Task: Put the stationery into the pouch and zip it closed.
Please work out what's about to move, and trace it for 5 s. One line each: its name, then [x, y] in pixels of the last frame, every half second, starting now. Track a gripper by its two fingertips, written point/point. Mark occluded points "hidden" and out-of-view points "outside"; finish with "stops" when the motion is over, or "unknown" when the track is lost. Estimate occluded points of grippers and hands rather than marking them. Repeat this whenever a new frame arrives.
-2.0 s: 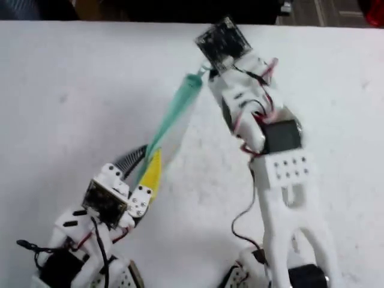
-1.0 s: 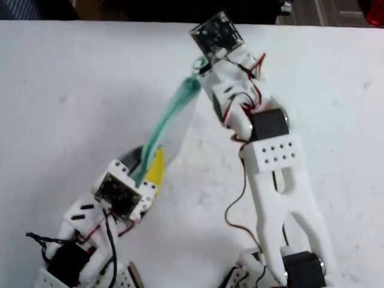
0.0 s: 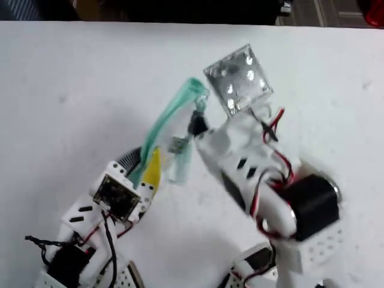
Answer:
translucent zipper pouch with teal trim: [167, 132] [165, 131] [163, 130] [161, 130] [174, 123] [187, 116] [184, 131] [183, 134] [185, 136] stops
left gripper: [148, 146]/[158, 146] [149, 147]/[163, 151] [151, 148]/[167, 155] [152, 149]/[171, 159] [121, 140]/[145, 143] [90, 130]/[120, 128] [85, 126]/[115, 124] [86, 125]/[117, 122] [88, 125]/[112, 121] [82, 127]/[96, 124] [71, 126]/[74, 126]
right gripper: [195, 111]/[200, 109] [182, 106]/[187, 104] [170, 101]/[174, 99] [157, 95]/[161, 94] [187, 90]/[191, 88] [216, 84]/[221, 83] [230, 103]/[235, 102] [230, 110]/[235, 109] [237, 113]/[245, 112] [260, 102]/[271, 102] [283, 70]/[295, 70]

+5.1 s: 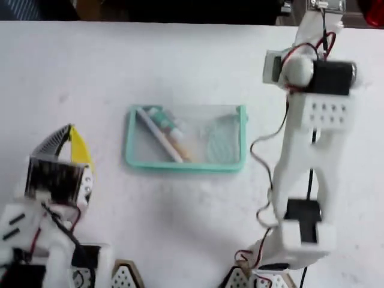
left gripper: [70, 124]/[73, 125] [65, 125]/[73, 125] [54, 158]/[70, 158] [66, 156]/[82, 157] [88, 144]/[100, 146] [103, 151]/[115, 153] [109, 161]/[121, 164] [110, 178]/[121, 182] [110, 185]/[121, 189] [111, 190]/[121, 194] [111, 190]/[121, 194]
right gripper: [280, 64]/[293, 63] [248, 94]/[263, 91] [264, 165]/[277, 159] [261, 188]/[273, 180] [248, 177]/[260, 170] [252, 149]/[264, 148] [250, 158]/[261, 159] [247, 183]/[258, 184] [246, 192]/[257, 193] [245, 197]/[256, 197] [245, 197]/[256, 197]

